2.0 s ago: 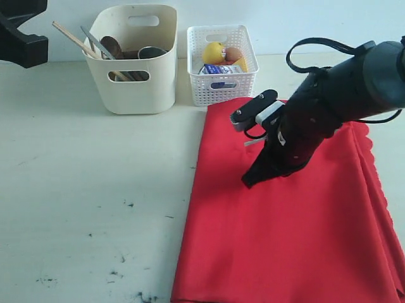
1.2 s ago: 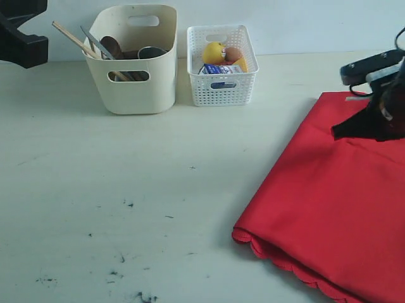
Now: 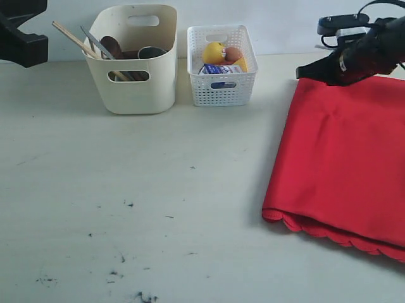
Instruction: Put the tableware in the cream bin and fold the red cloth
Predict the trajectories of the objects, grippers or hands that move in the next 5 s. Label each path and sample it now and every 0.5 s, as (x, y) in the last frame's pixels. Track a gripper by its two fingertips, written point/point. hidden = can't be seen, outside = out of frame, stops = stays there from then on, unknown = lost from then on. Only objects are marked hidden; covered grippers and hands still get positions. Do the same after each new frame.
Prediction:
red cloth: (353, 162) (346, 157) (336, 151) (336, 150) (327, 130) (319, 114) stops
left gripper: (46, 4)/(47, 49) (47, 4)/(47, 47) (48, 3)/(48, 46) (48, 3)/(48, 45) (48, 3)/(48, 45) (48, 3)/(48, 45) (47, 12)/(45, 55) (46, 27)/(40, 72) outside outside outside
right gripper: (297, 69)/(298, 78) (335, 63)/(334, 73) (310, 84)/(309, 94) (326, 123)/(327, 134) (308, 117)/(309, 127) (300, 102)/(301, 111) (329, 64)/(328, 75) (343, 14)/(340, 27) (337, 15)/(333, 30) stops

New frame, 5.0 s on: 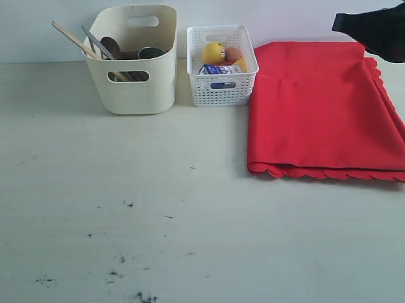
right gripper: (337, 15)/(333, 30) (337, 15)/(333, 30) (337, 15)/(333, 30) (337, 15)/(333, 30) (337, 15)/(333, 30) (337, 15)/(333, 30) (344, 53)/(341, 70) (352, 91)/(350, 110) (359, 129)/(358, 150) (387, 162)/(383, 176) outside

